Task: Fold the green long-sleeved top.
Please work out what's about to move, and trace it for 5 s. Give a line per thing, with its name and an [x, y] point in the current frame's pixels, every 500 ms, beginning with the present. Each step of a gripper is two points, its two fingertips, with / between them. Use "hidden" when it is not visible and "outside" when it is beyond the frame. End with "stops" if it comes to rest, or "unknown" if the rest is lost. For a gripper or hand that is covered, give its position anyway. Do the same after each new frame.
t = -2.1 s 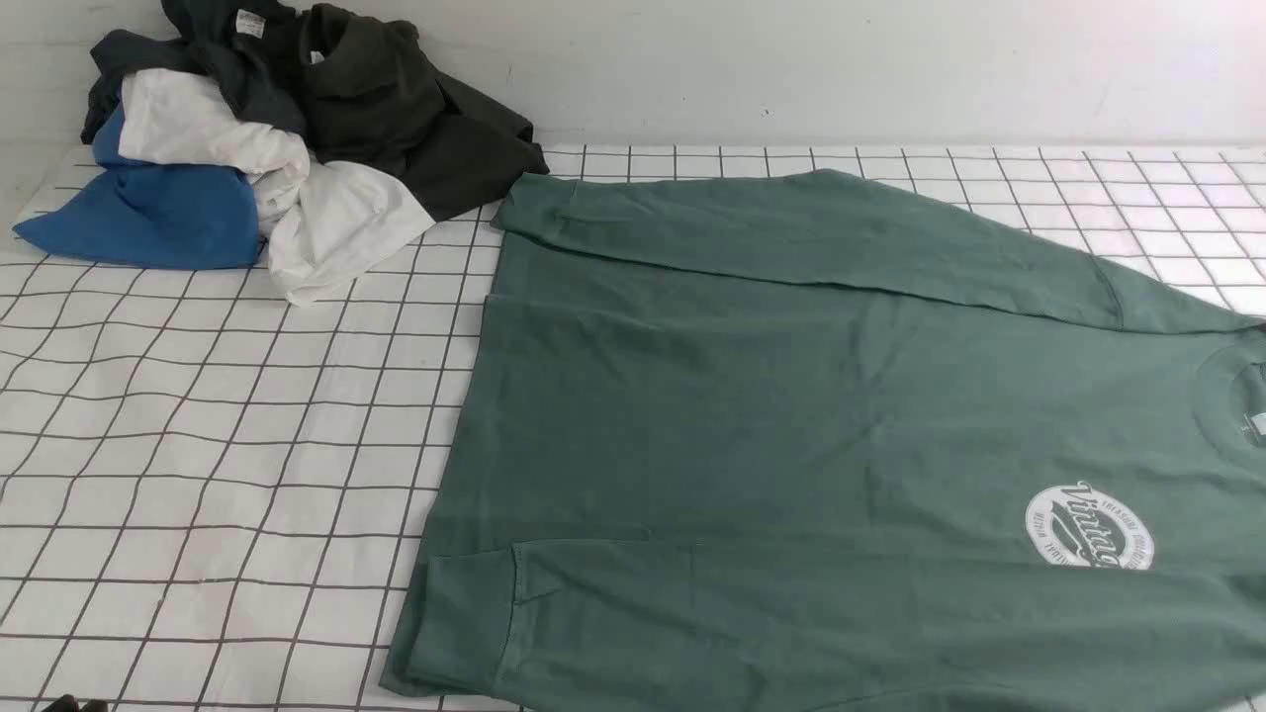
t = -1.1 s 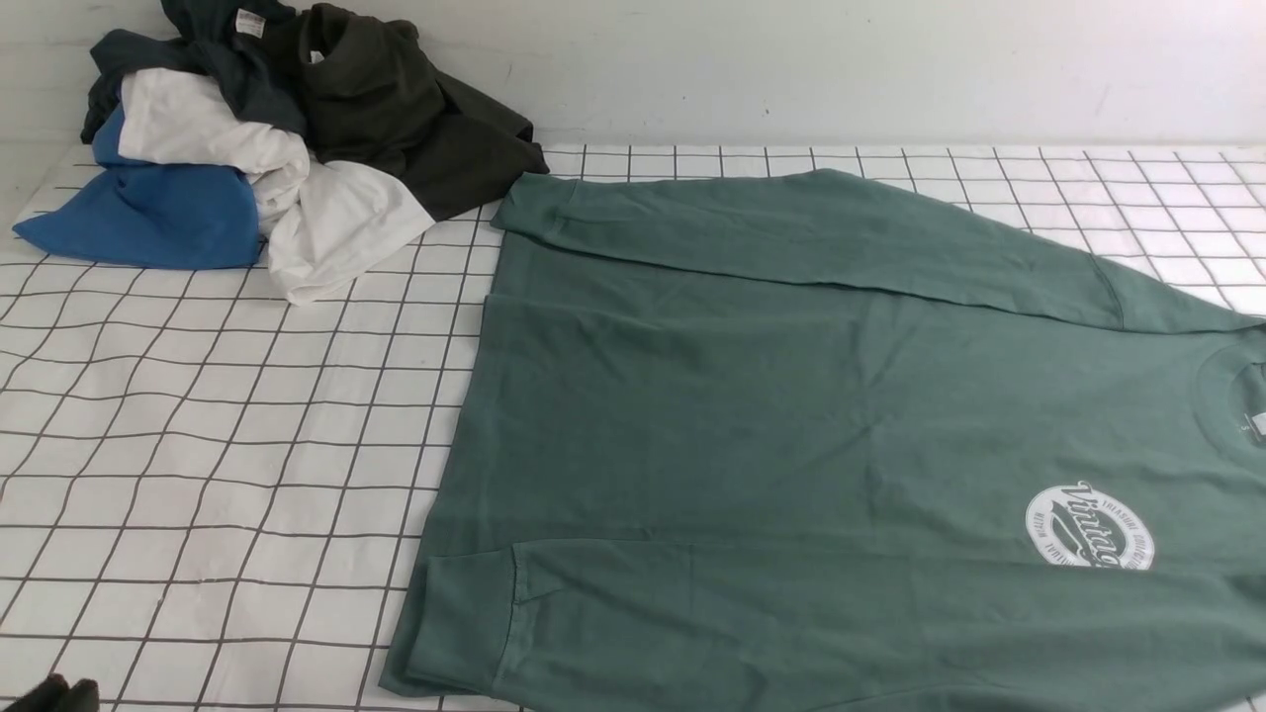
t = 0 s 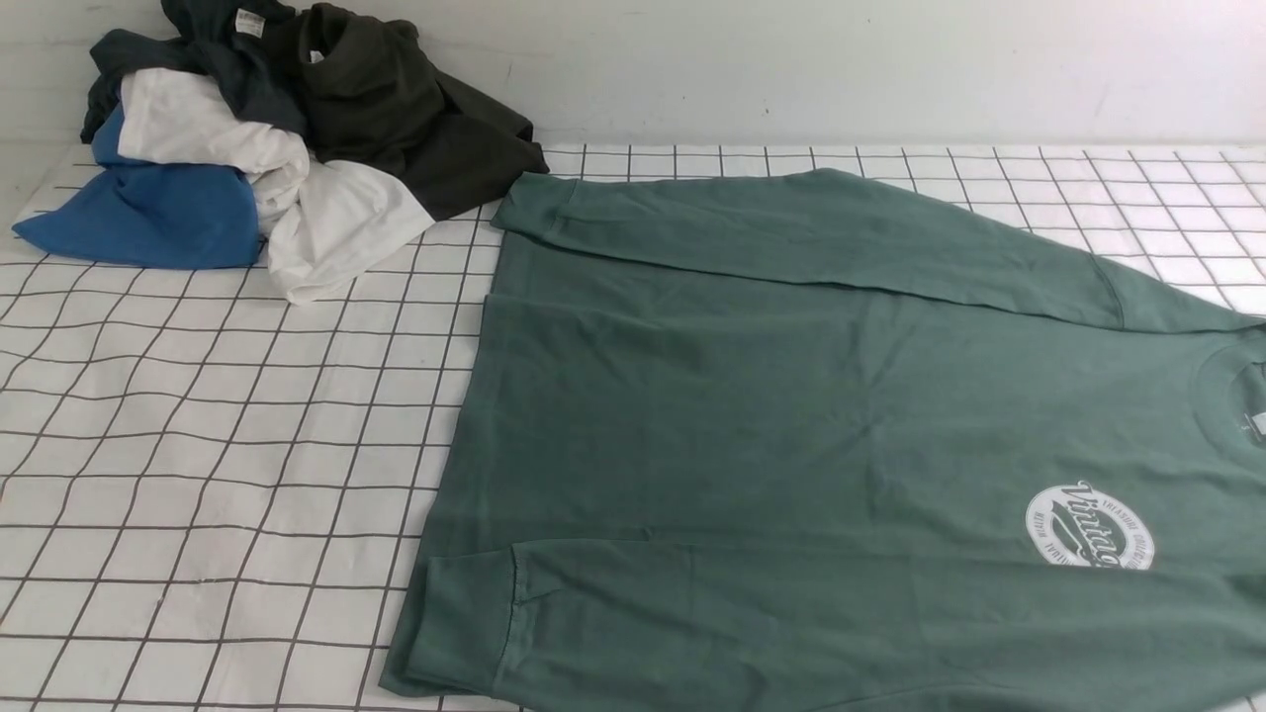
green long-sleeved top: [855, 455] [855, 455] [855, 455] [852, 455] [839, 455] [826, 455] stops
robot's left gripper: outside [298, 566]/[302, 568] [414, 573]/[456, 590] [444, 575]/[446, 576] [458, 371]/[460, 372] [393, 509]/[395, 510] [394, 510]/[403, 516] [351, 493]/[396, 517] [353, 505]/[399, 528] [383, 544]/[424, 564] [388, 554]/[388, 555]
robot's right gripper: outside [1221, 549]/[1222, 549] [1094, 562]/[1094, 562] [1085, 546]/[1086, 545] [1085, 545]/[1086, 545] [1081, 546]/[1082, 546] [946, 677]/[951, 670] outside outside outside outside

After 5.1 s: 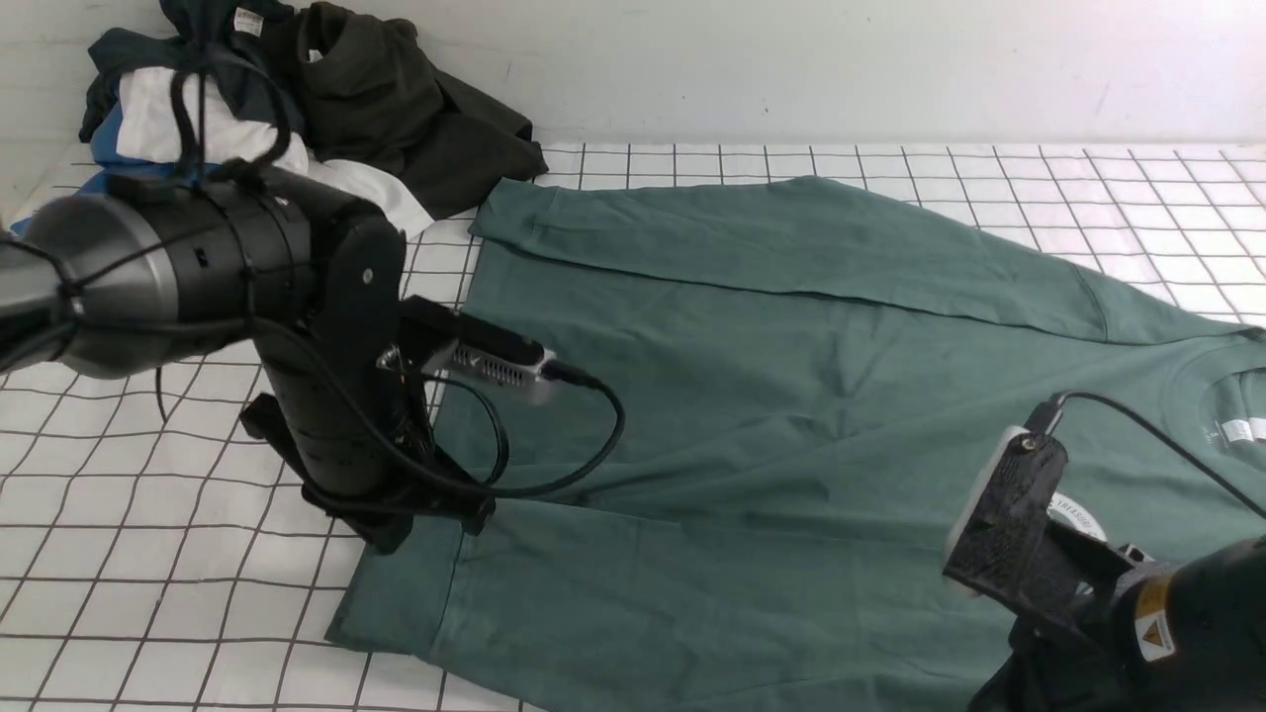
green long-sleeved top: [819, 455] [823, 447] [823, 447] [823, 447] [832, 466] [839, 479] [839, 479] [839, 483] stops
robot's left gripper: [388, 536]/[389, 536] [482, 267]/[483, 267] [463, 269]/[496, 286] [505, 177]/[526, 181] [476, 207]/[527, 210] [486, 220]/[512, 219] [505, 183]/[506, 183] [519, 188]/[521, 188] [541, 328]/[543, 328] [471, 377]/[472, 377] [461, 407]/[462, 407]
robot's right gripper: outside [982, 709]/[982, 709] [933, 640]/[933, 639] [870, 674]/[870, 674] outside [969, 702]/[970, 701] [983, 685]/[983, 685] [1102, 573]/[1102, 573] [1133, 526]/[1133, 525] [1134, 505]/[1134, 505] [1134, 480]/[1134, 480]

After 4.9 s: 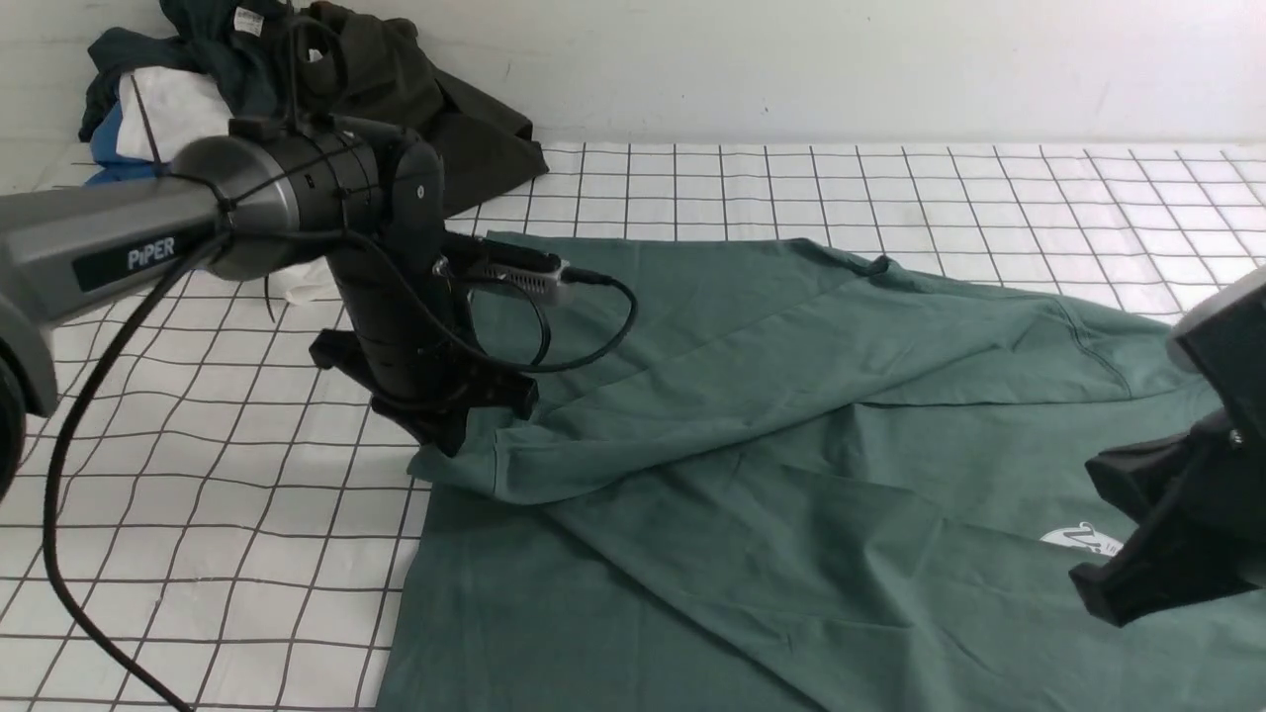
robot's left gripper: [450, 443]/[452, 443] [525, 176]/[529, 177] [446, 491]/[451, 493] [445, 434]/[450, 436] [449, 427]/[455, 430] [450, 426]/[456, 428] [446, 443]/[454, 447] [384, 432]/[445, 462] [421, 673]/outside outside [375, 603]/[376, 606]
robot's right gripper: [1115, 471]/[1115, 471] [1196, 468]/[1196, 468] [1159, 512]/[1159, 512] [1112, 415]/[1118, 416] [1087, 370]/[1131, 366] [1138, 356]/[1140, 355] [1144, 333]/[1146, 332] [1184, 235]/[1216, 225] [1040, 204]/[1041, 204] [982, 245]/[982, 245] [1147, 291]/[1148, 291]

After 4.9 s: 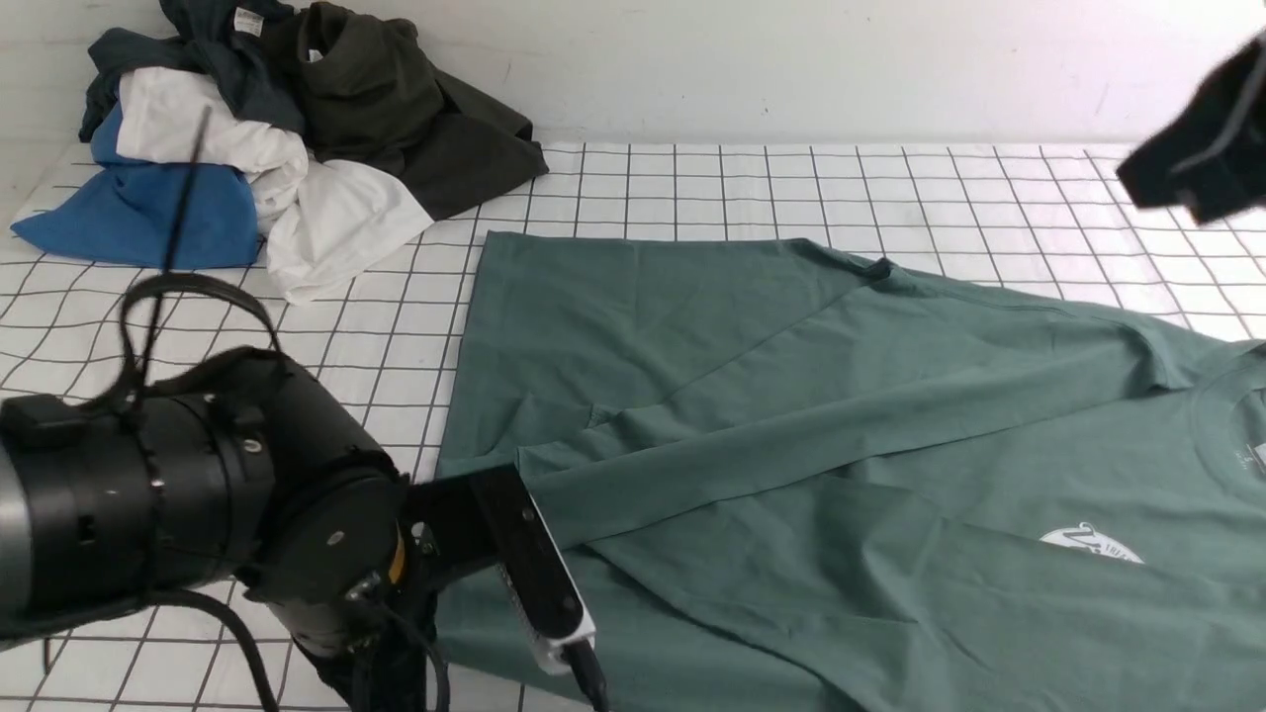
green long-sleeved top: [843, 487] [843, 471] [843, 471] [821, 435] [811, 392] [827, 373] [827, 376] [824, 376] [816, 377] [801, 380] [801, 380]
robot's left gripper: [390, 663]/[391, 666] [291, 514]/[293, 517] [305, 525]/[307, 527] [298, 535]/[300, 537] [454, 192]/[456, 193] [457, 202]/[483, 212] [469, 239]/[500, 249] [577, 309]/[583, 311] [490, 378]/[496, 381] [371, 421]/[378, 424] [195, 114]/[206, 119]
robot's right gripper: [1129, 183]/[1130, 183] outside [1124, 702]/[1129, 677] outside [1210, 350]/[1212, 348] [1140, 285]/[1161, 268] [940, 402]/[941, 402] [897, 266]/[897, 266] [1137, 144]/[1137, 144] [1238, 399]/[1238, 399] [1259, 411]/outside

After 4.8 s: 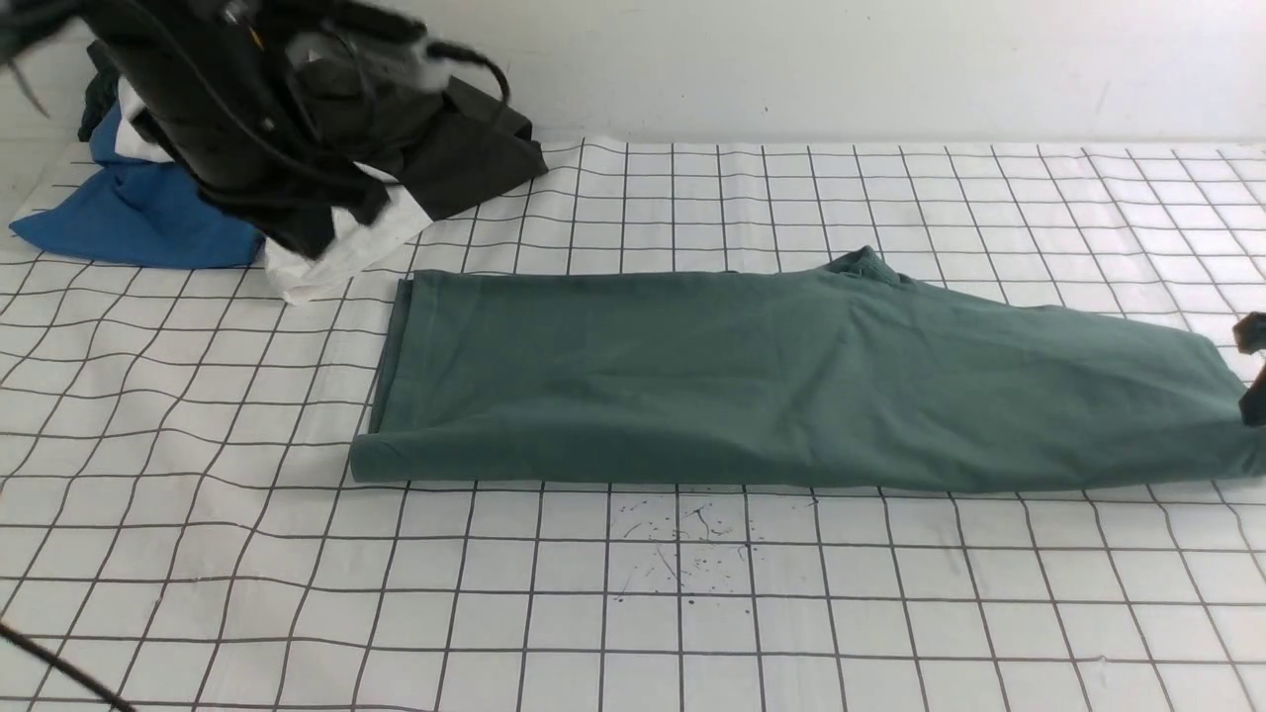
green long-sleeved top: [801, 380] [801, 380] [834, 360] [770, 367] [683, 380] stops
robot's left gripper: [302, 234]/[311, 238] outside outside [67, 565]/[80, 568] [86, 571]/[98, 573] [89, 571]/[101, 572] [93, 574]/[105, 575] [89, 567]/[101, 570] outside outside outside
robot's right gripper: [1249, 416]/outside [1201, 430]/[1257, 452] outside [650, 234]/[653, 235] [469, 277]/[486, 279] [487, 371]/[503, 366] [524, 280]/[524, 280] [630, 471]/[631, 470] outside outside [1193, 566]/[1194, 565]

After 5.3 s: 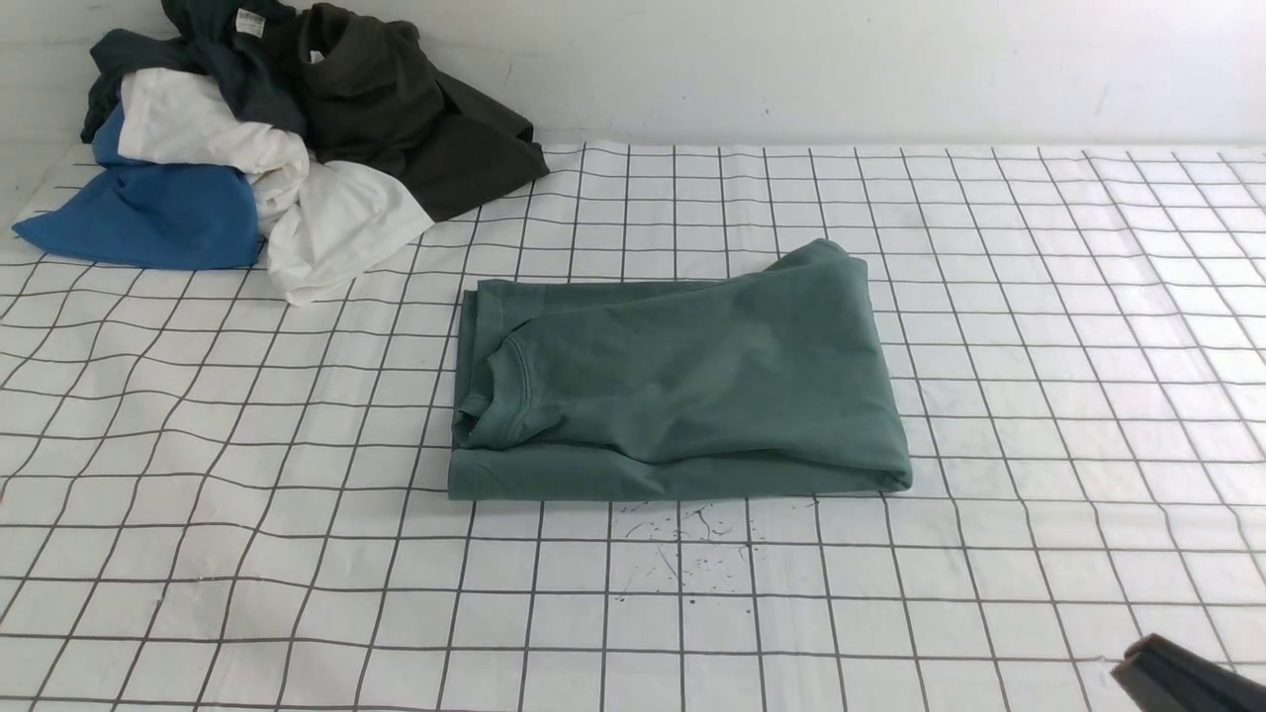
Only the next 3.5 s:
robot's left gripper: outside outside outside outside [7, 595]/[22, 600] outside [45, 710]/outside [45, 710]/outside
robot's right gripper: [1157, 635]/[1158, 634] outside outside stops

